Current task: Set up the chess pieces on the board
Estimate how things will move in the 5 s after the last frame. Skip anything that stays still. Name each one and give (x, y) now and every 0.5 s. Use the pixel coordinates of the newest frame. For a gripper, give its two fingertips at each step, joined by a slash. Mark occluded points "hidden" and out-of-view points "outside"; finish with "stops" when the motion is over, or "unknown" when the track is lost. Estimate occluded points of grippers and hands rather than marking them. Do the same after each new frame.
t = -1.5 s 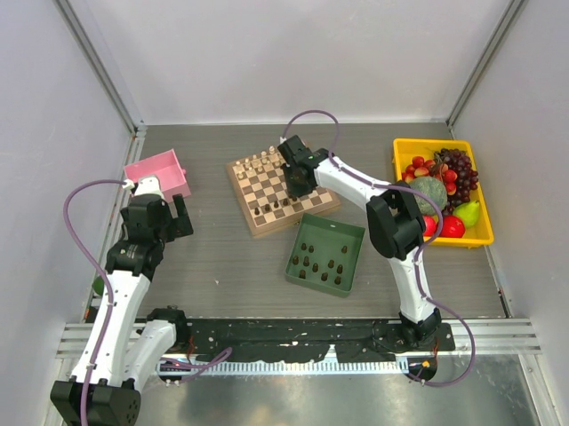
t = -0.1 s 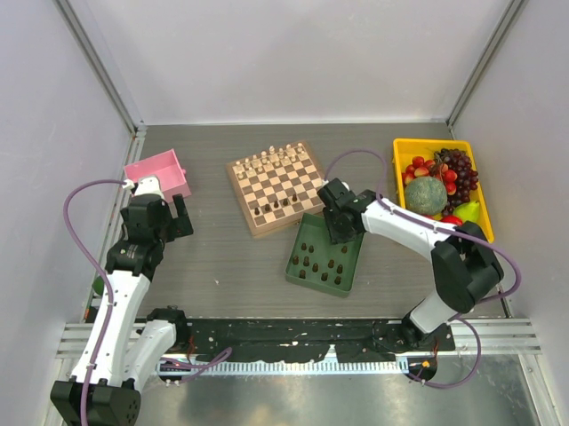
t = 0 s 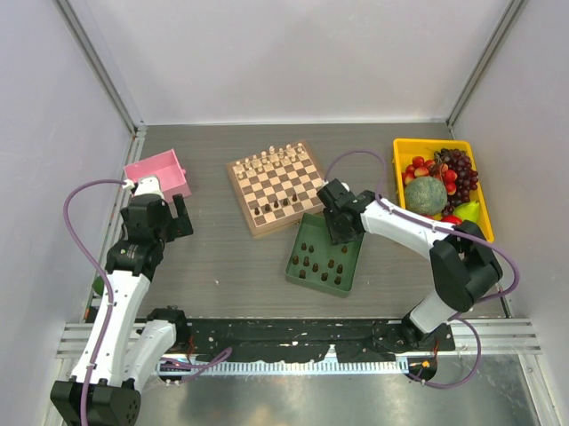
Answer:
dark chess pawn: (344, 249) (344, 249) (344, 249) (344, 249) hidden hidden hidden (303, 193) stops
robot's right gripper: (336, 243)/(344, 241) (340, 247)/(348, 245) (341, 247)/(347, 245) (342, 248)/(347, 247) (342, 248)/(345, 247) (317, 190)/(320, 190) (304, 196)/(306, 195) (304, 192)/(306, 191) (300, 193)/(305, 192) (305, 189)/(313, 187) (319, 219)/(328, 217)

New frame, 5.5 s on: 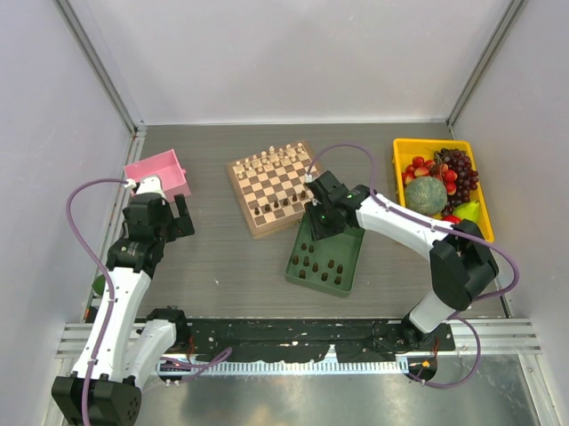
dark chess pawn: (311, 248) (311, 248) (311, 248) (314, 246) hidden hidden (313, 189) (312, 191) (312, 192) (312, 192) hidden
robot's right gripper: (313, 239)/(322, 236) (309, 247)/(317, 245) (309, 249)/(315, 247) (311, 248)/(314, 247) (315, 223)/(318, 222) (317, 193)/(321, 193) (312, 189)/(315, 189) (312, 191)/(315, 191) (309, 192)/(315, 192) (313, 183)/(323, 182) (303, 227)/(314, 224)

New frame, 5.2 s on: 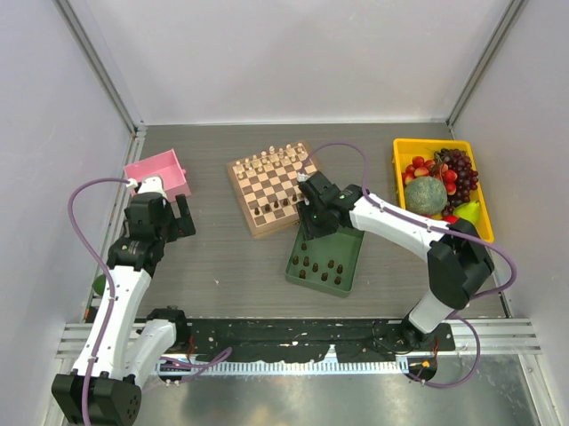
dark chess pawn: (304, 246) (304, 246) (304, 246) (305, 243) (306, 241) hidden (322, 187) stops
robot's right gripper: (306, 237)/(316, 235) (303, 248)/(312, 245) (301, 245)/(308, 243) (303, 244)/(307, 243) (306, 233)/(309, 232) (325, 187)/(329, 187) (322, 187)/(325, 187) (322, 187)/(325, 187) (320, 185)/(324, 185) (318, 184)/(325, 184) (331, 192)/(340, 192)

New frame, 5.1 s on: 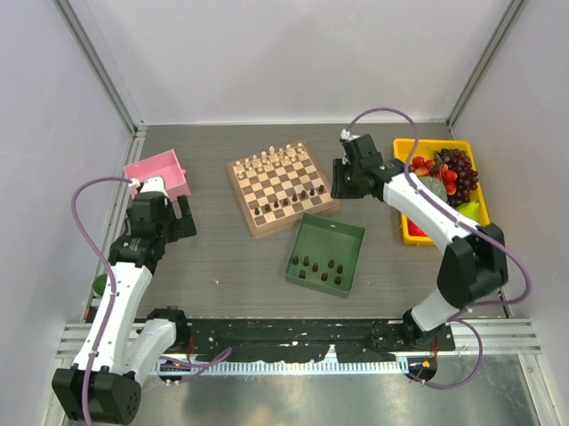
green tray: (325, 255) (325, 255) (325, 255) (325, 253) (325, 253) (326, 253) (326, 253) (329, 252) (334, 250) (342, 246) (343, 245)
dark chess piece: (331, 264) (331, 264) (331, 264) (333, 262) (333, 262) (333, 262) (333, 262) (334, 261) (336, 260) (342, 256) (342, 256)
dark chess piece: (295, 260) (295, 260) (295, 260) (296, 259) (296, 259) (296, 259) (297, 258) (299, 254) (304, 246) (312, 238) (314, 237)
robot's right gripper: (332, 195)/(341, 195) (334, 233)/(343, 233) (333, 234)/(341, 234) (336, 234)/(345, 233) (331, 225)/(352, 216) (326, 219)/(346, 208) (326, 222)/(342, 212) (332, 227)/(342, 221) (350, 229)/(358, 225) (364, 227)/(373, 225) (363, 223)/(378, 221)

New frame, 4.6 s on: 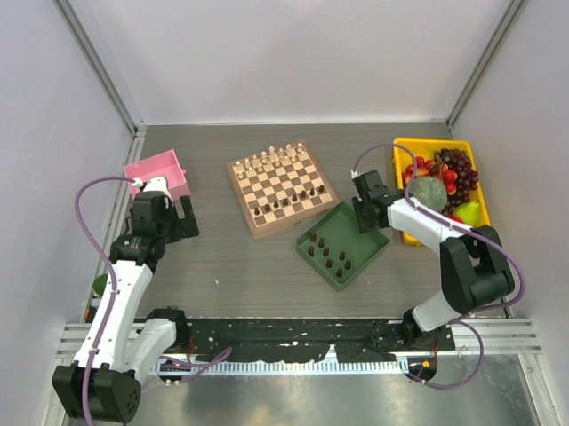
dark chess piece: (342, 256) (342, 256) (342, 256) (342, 256) (342, 256) (342, 256) hidden hidden hidden (263, 217) (261, 218)
robot's right gripper: (365, 228)/(374, 226) (360, 220)/(376, 218) (335, 242)/(348, 239) (338, 253)/(350, 250) (341, 256)/(349, 254) (341, 256)/(347, 255) (338, 241)/(342, 240) (301, 215)/(305, 214) (268, 214)/(272, 213) (262, 220)/(266, 218) (260, 219)/(263, 218)

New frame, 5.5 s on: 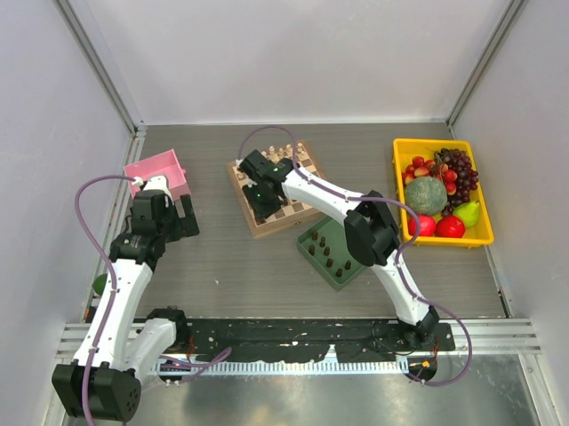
dark chess piece: (315, 236) (315, 236) (315, 236) (315, 236) (314, 235) (311, 234) (309, 233) (308, 232) (309, 232) (308, 229) (308, 223)
robot's right gripper: (257, 221)/(264, 217) (260, 218)/(270, 213) (307, 217)/(319, 213) (313, 229)/(324, 225) (312, 232)/(322, 229) (307, 232)/(317, 229) (306, 238)/(316, 235) (305, 232)/(313, 230) (307, 231)/(312, 229) (308, 230)/(312, 229) (306, 221)/(311, 220)

